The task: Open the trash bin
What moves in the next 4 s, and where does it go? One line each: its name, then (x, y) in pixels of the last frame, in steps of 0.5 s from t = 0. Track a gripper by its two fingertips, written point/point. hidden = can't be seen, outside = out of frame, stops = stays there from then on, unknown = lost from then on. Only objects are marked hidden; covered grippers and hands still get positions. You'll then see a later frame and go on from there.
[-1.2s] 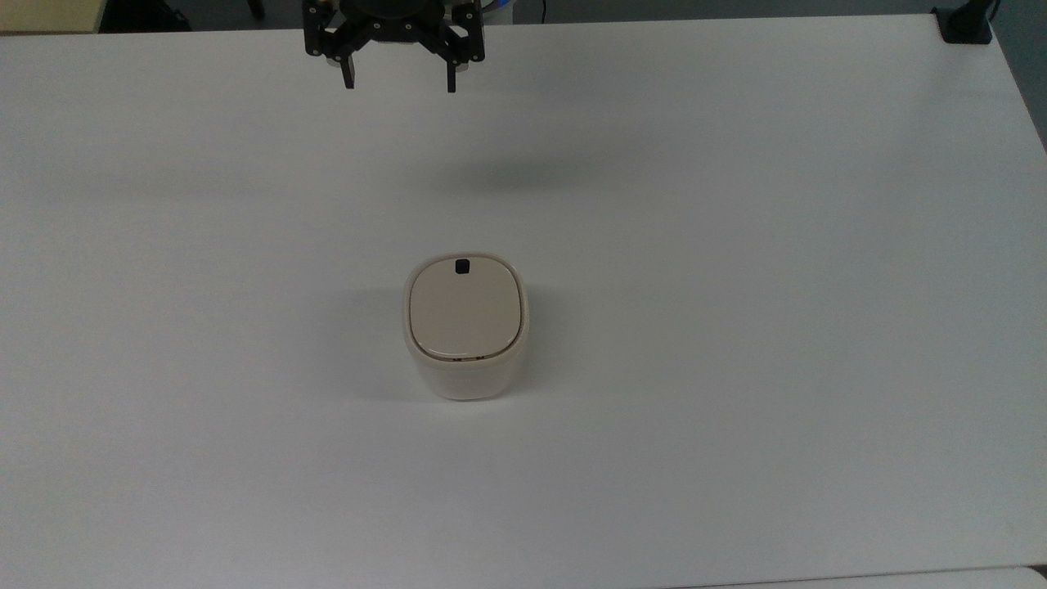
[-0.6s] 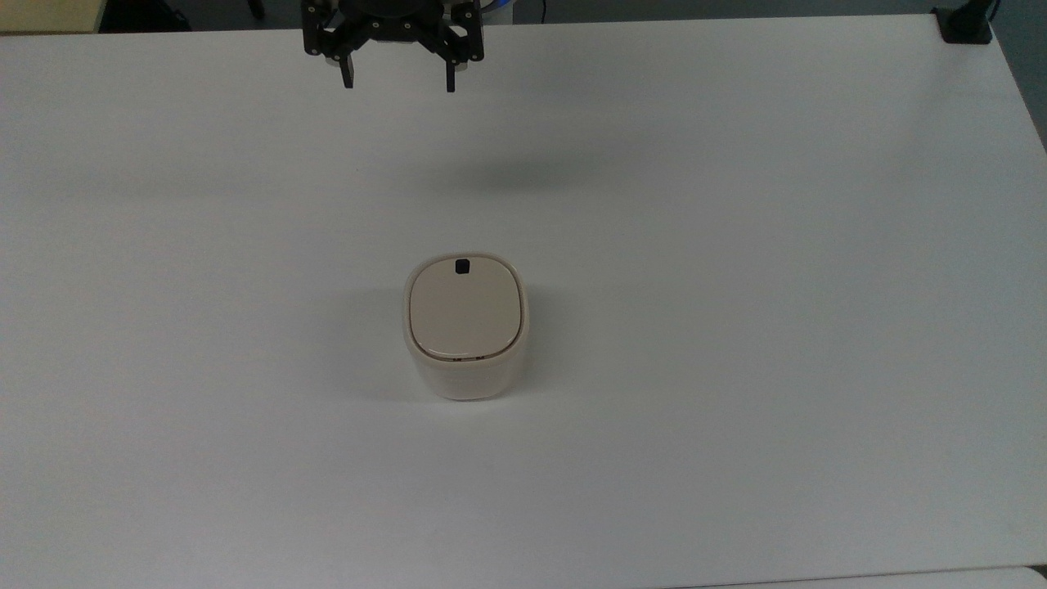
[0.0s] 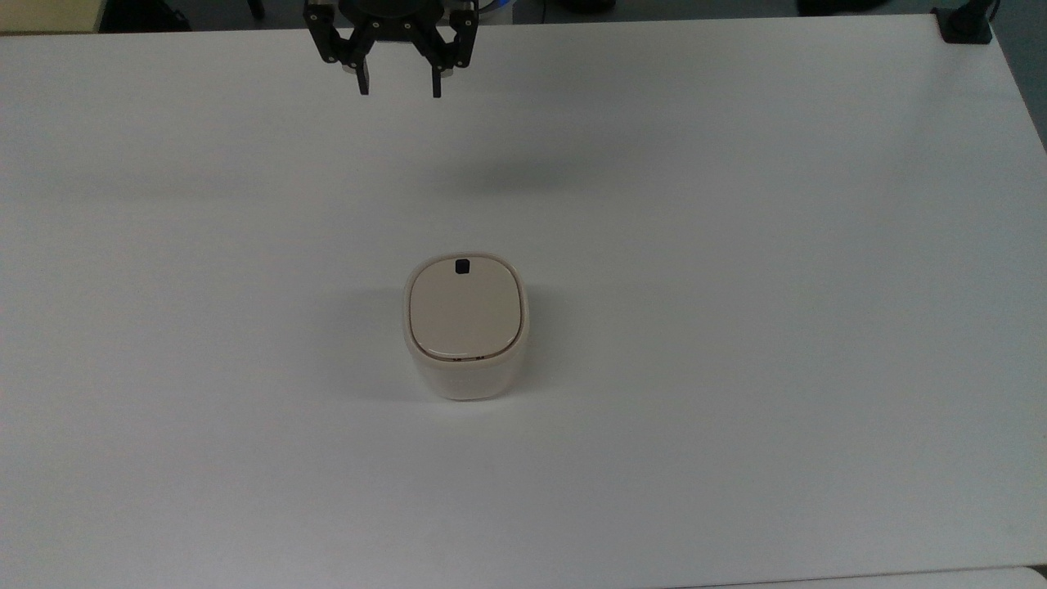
black robot gripper: (365, 93)/(437, 95) (399, 105)/(407, 105) (415, 182)/(423, 182) (433, 242)/(442, 242) (455, 278)/(463, 278) (460, 281)/(468, 281) (458, 279)/(467, 279) (445, 188)/(453, 188) (428, 96)/(436, 96)

